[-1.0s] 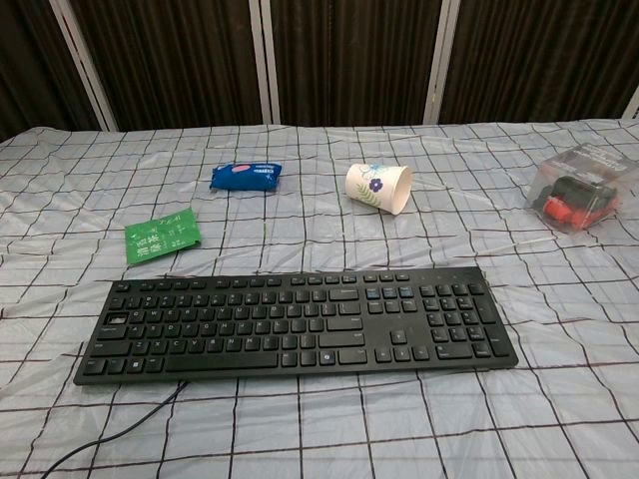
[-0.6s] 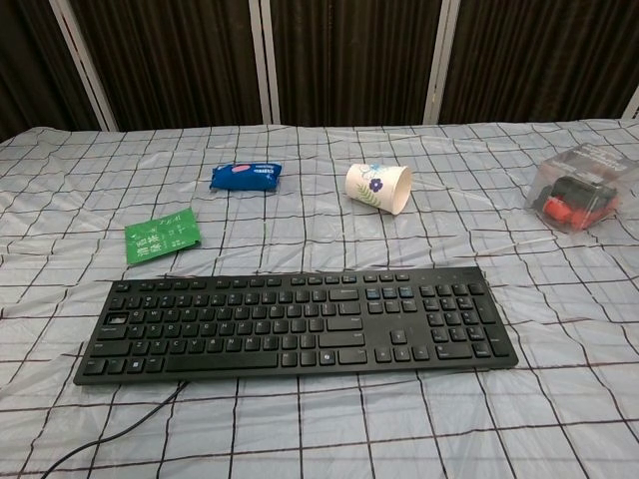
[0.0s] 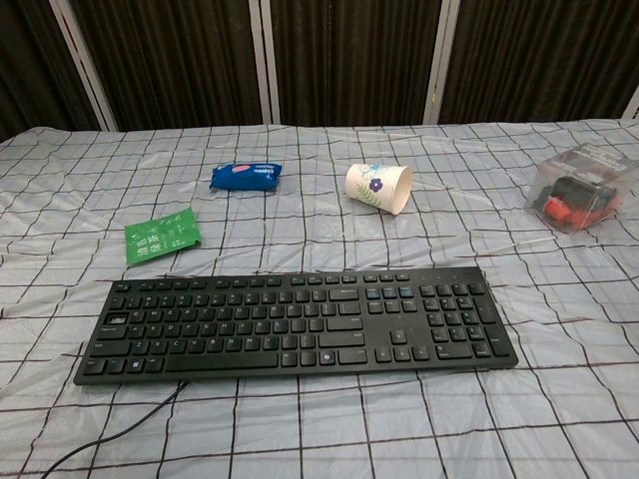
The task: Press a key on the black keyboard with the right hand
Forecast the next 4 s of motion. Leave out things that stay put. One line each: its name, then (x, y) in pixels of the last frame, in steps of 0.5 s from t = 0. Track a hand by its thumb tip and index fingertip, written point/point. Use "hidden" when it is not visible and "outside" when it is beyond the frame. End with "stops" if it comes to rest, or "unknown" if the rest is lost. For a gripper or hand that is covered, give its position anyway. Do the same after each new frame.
right robot hand: outside (637, 299)/(582, 197) (527, 375)/(462, 295) (491, 390)/(437, 315) (490, 395)/(444, 324) (486, 397)/(442, 330) (480, 408)/(438, 338) (480, 385)/(440, 313) (489, 292)/(450, 212)

